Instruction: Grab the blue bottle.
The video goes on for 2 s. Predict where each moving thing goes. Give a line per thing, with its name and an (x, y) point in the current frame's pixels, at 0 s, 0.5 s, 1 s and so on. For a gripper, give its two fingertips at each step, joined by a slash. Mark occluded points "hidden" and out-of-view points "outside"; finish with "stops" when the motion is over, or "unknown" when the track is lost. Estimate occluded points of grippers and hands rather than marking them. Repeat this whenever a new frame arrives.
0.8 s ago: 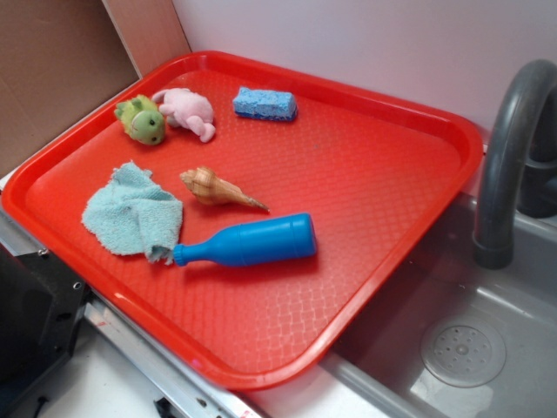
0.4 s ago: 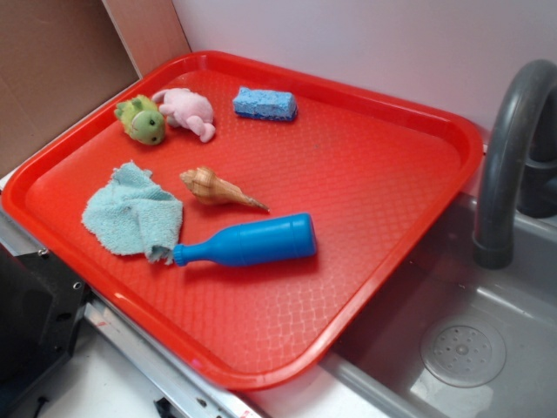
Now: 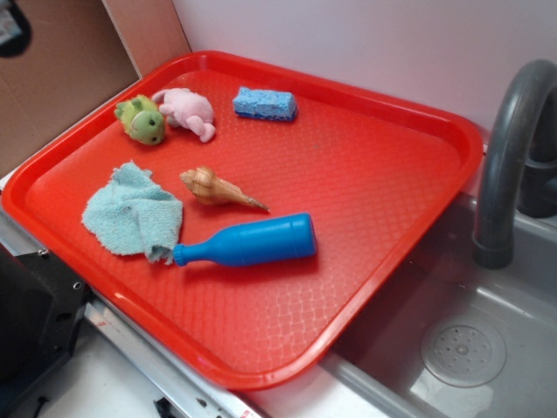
robot's right gripper: (6, 6)/(30, 31) (110, 61)/(110, 100) (192, 159)/(200, 214) (226, 212)/(240, 269) (242, 242)/(256, 298)

